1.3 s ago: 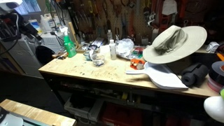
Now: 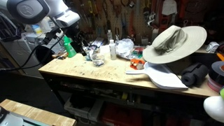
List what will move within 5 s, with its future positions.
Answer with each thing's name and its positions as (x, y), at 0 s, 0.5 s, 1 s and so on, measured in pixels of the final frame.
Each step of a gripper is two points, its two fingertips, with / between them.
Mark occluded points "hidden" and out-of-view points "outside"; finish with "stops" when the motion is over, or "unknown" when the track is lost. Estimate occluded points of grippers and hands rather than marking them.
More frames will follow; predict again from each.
gripper: (86, 55)/(87, 47) (88, 55)/(89, 47) (96, 53)/(99, 45) (112, 59)/(115, 50) (119, 63)/(122, 55) (123, 63)/(125, 55) (124, 63)/(126, 55) (128, 65)/(128, 57) (129, 66)/(130, 59) (132, 65)/(132, 61) (132, 63)/(132, 62)

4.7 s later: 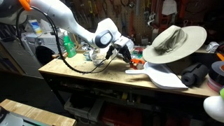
orange tape dispenser: (138, 64) (137, 64) (132, 63) (124, 59) (114, 53) (107, 50) (104, 51) (101, 52) (97, 52) (95, 52) (95, 54)
gripper: (132, 64)/(132, 62) (132, 63)/(132, 62) (129, 61)/(129, 60) (118, 58)/(118, 57) (109, 52)/(109, 51) (101, 49)/(100, 48) (100, 49)/(100, 48) (96, 51)/(95, 50) (93, 51)/(92, 50) (89, 52)/(88, 51) (90, 52)/(89, 51)

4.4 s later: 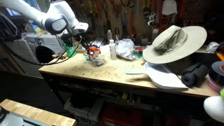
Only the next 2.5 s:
orange tape dispenser: (95, 52) (95, 53) (96, 55) (98, 58) stops
gripper: (89, 52)/(88, 51) (89, 52)/(89, 51) (91, 53)/(90, 53) (94, 55)/(93, 53) (93, 48)/(88, 44) (86, 47)/(78, 44)

